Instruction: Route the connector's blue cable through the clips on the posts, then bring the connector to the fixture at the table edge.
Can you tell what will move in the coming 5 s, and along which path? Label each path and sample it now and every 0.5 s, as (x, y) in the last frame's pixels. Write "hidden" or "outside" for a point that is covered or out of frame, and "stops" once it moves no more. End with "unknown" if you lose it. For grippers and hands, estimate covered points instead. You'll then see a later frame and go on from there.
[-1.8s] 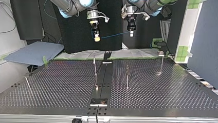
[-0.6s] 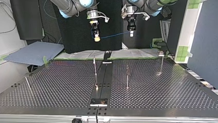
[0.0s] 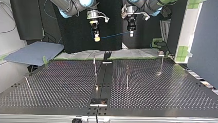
robot's left gripper: (131, 36) (131, 36) (131, 36) (131, 36) (131, 36) (131, 36) (131, 36) (131, 36) (131, 36) (131, 36) (121, 35)

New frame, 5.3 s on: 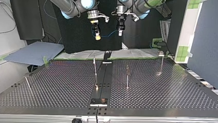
blue cable with connector: (110, 35) (113, 42) (115, 47) (118, 50) (120, 54) (120, 57) (119, 61) (119, 64) stops
robot's left gripper: (120, 35) (124, 42) (130, 48) (139, 54) (141, 57) (142, 60) (142, 64) (142, 69) (143, 71) (144, 73) (142, 75)
robot's right gripper: (98, 37) (98, 41) (97, 46) (97, 51) (97, 55) (94, 58) (92, 62) (90, 64) (89, 65) (88, 66) (87, 68)

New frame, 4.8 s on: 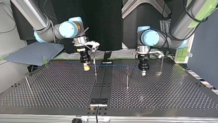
blue cable with connector: (119, 65) (118, 66) (117, 66) (116, 68) (115, 70) (115, 68) (115, 67) (115, 68) stops
robot's left gripper: (143, 74) (142, 77) (142, 78) (143, 80) (142, 80) (143, 80) (142, 78) (137, 71) (136, 70) stops
robot's right gripper: (88, 67) (86, 69) (82, 71) (78, 75) (78, 75) (80, 74) (81, 73) (82, 72) stops

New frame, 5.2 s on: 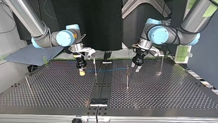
robot's left gripper: (135, 68) (134, 67) (134, 67) (134, 67) (133, 67) (130, 66) (129, 66) (129, 66) (129, 66) (127, 64) (126, 63)

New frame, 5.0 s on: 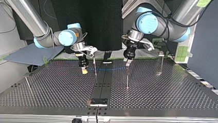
blue cable with connector: (115, 69) (115, 69) (115, 69) (115, 69) (115, 69) (115, 69) (115, 69) (115, 67) (115, 66) (113, 62) (112, 58)
robot's left gripper: (126, 63) (118, 65) (116, 62) (119, 67) (118, 69) (121, 71) (121, 72) (121, 72) (120, 69) (117, 64) (113, 60)
robot's right gripper: (86, 70) (86, 70) (86, 70) (86, 70) (86, 70) (86, 70) (86, 69) (86, 69) (86, 68) (84, 63) (84, 58)

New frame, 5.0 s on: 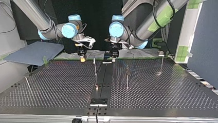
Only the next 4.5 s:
blue cable with connector: (112, 58) (111, 56) (110, 55) (109, 54) (108, 55) (107, 55) (106, 56) (105, 56) stops
robot's left gripper: (113, 60) (112, 58) (113, 58) (112, 56) (112, 56) (111, 56) (110, 57) (110, 58) (109, 59) (109, 60)
robot's right gripper: (84, 58) (81, 57) (81, 54) (78, 56) (74, 58) (73, 58) (72, 58) (70, 59) (69, 60) (68, 60)

